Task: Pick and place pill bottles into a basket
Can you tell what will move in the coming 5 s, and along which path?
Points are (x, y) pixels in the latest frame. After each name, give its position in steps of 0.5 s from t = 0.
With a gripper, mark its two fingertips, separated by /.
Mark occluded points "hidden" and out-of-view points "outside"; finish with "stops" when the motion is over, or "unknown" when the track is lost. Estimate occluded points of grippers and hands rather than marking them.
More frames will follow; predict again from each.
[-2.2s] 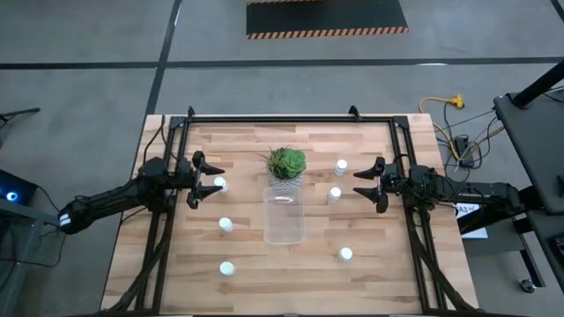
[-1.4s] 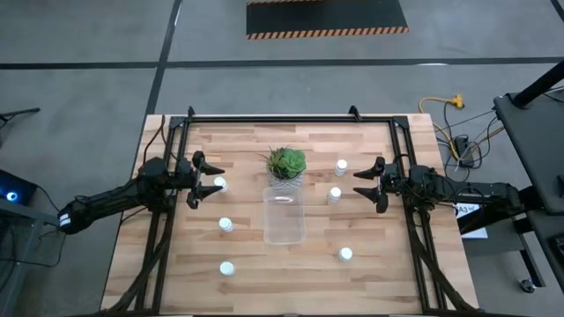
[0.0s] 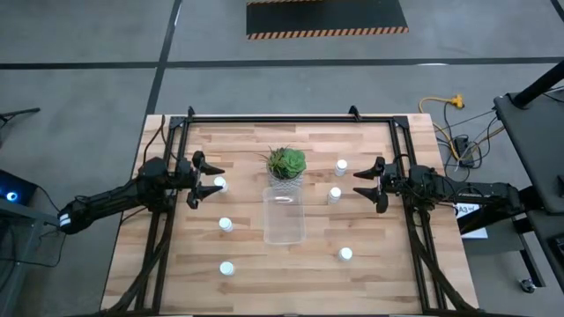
robot's right gripper: (353, 188)/(353, 175) (353, 188)/(353, 175) (353, 188)/(353, 175) (353, 188)/(353, 175) (353, 188)/(353, 175) (356, 180)/(353, 173) (359, 161)/(358, 161) (364, 155)/(360, 157) (417, 140)/(402, 133) (439, 130)/(422, 114) (394, 145)/(384, 128)

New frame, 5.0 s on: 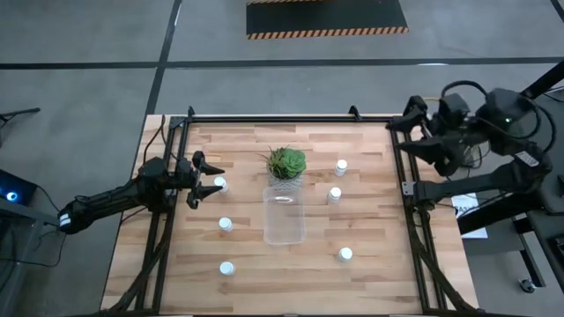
robot's right gripper: (394, 145)/(384, 128) (376, 176)/(365, 156) (363, 238)/(349, 221) (348, 253)/(339, 238) (350, 253)/(342, 240) (349, 257)/(342, 243) (349, 263)/(338, 242) (350, 262)/(340, 243) (348, 263)/(338, 245) (348, 259)/(342, 246) (343, 258)/(338, 250)

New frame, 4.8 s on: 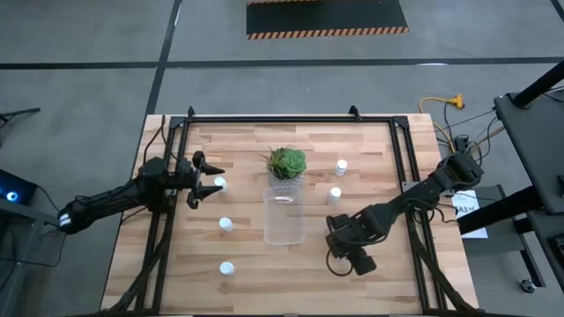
white pill bottle: (345, 254) (337, 249) (316, 229) hidden hidden hidden hidden (295, 231) stops
robot's right gripper: (345, 258)/(341, 250) (338, 250)/(334, 241) (323, 229)/(321, 220) (303, 223)/(300, 215) (296, 225)/(293, 217) (295, 228)/(292, 220) (296, 231)/(294, 223) (297, 234)/(294, 226) (298, 237)/(294, 225) (297, 238)/(291, 223) (295, 234)/(288, 220)

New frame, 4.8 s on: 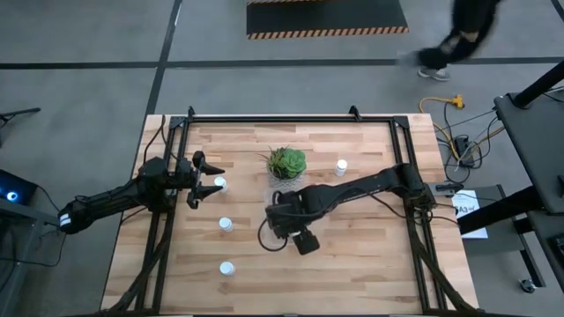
white pill bottle: hidden hidden hidden (334, 195) (334, 195) (334, 195) (334, 195) (334, 195) (330, 188) (320, 182) hidden
robot's right gripper: (294, 236)/(288, 222) (298, 231)/(292, 216) (318, 212)/(314, 197) (334, 199)/(330, 184) (335, 199)/(331, 184) (333, 200)/(330, 186) (335, 199)/(331, 186) (333, 196)/(331, 188) (330, 190)/(328, 183) (321, 183)/(320, 175) (302, 203)/(299, 195)

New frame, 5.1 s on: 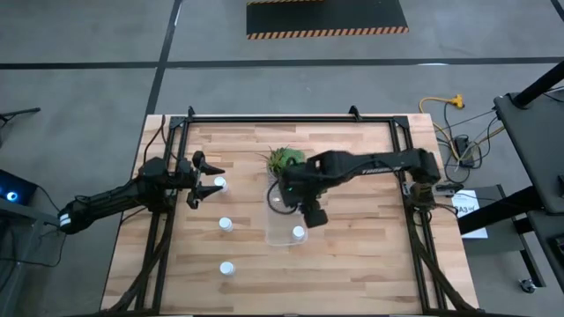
robot's right gripper: (299, 208)/(296, 199) (293, 215)/(291, 207) (295, 217)/(293, 209) (294, 217)/(292, 209) (296, 215)/(294, 207) (298, 218)/(294, 209) (296, 218)/(293, 207) (298, 212)/(296, 199) (313, 192)/(311, 173) (325, 177)/(325, 159) (339, 176)/(337, 157)

